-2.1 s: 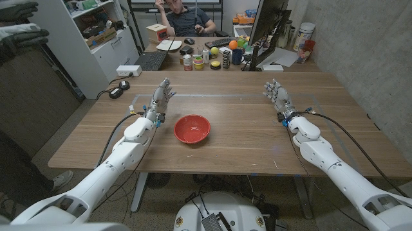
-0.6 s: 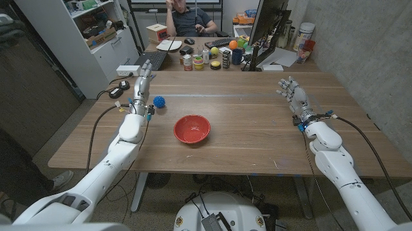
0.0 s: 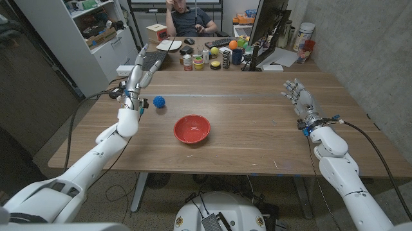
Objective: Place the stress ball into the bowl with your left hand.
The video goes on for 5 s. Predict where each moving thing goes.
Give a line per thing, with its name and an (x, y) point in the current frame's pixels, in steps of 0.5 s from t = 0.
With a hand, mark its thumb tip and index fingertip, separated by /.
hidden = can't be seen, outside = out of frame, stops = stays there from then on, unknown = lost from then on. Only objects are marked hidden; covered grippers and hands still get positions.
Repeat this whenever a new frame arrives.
left robot hand: (160, 61)/(147, 44) (171, 66)/(160, 43) (176, 71)/(167, 45) (176, 78)/(170, 53) (175, 88)/(174, 63) (174, 96)/(175, 73) (169, 103)/(173, 82) (165, 108)/(170, 88) (162, 110)/(169, 92) (161, 107)/(169, 94) (159, 106)/(167, 96)

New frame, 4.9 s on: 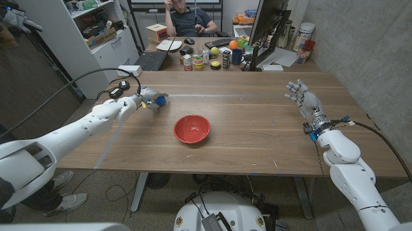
blue spiky stress ball: (160, 101) (158, 100) (157, 97) (159, 89) (162, 83) (166, 81) (175, 84) (184, 88) (190, 94) (194, 101) (195, 107)
left robot hand: (159, 107)/(168, 96) (160, 105)/(163, 97) (160, 101)/(160, 93) (162, 93)/(161, 84) (165, 88)/(163, 78) (170, 86)/(169, 76) (178, 89)/(179, 78) (186, 93)/(190, 82) (192, 99)/(198, 88) (194, 106)/(202, 95) (193, 112)/(203, 102)

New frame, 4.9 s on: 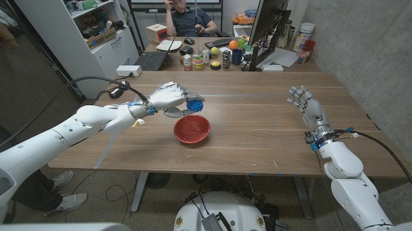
blue spiky stress ball: (195, 105) (193, 110) (191, 115) (190, 120) (189, 125) (189, 128) (189, 130) (189, 131) (190, 132) (191, 130) (192, 128)
left robot hand: (194, 111)/(204, 100) (191, 116)/(202, 106) (189, 120)/(200, 111) (188, 125)/(198, 117) (187, 129)/(198, 121) (186, 132)/(197, 124) (185, 134)/(197, 127) (184, 135)/(197, 129) (184, 135)/(199, 130) (185, 135)/(200, 128) (186, 135)/(201, 126)

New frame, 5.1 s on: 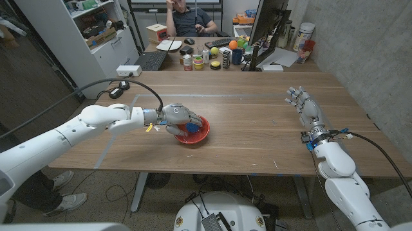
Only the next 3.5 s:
left robot hand: (186, 135)/(202, 125) (186, 133)/(202, 122) (187, 129)/(203, 116) (190, 124)/(205, 108) (191, 120)/(205, 101) (191, 114)/(203, 91) (191, 106)/(200, 80) (191, 99)/(197, 71)

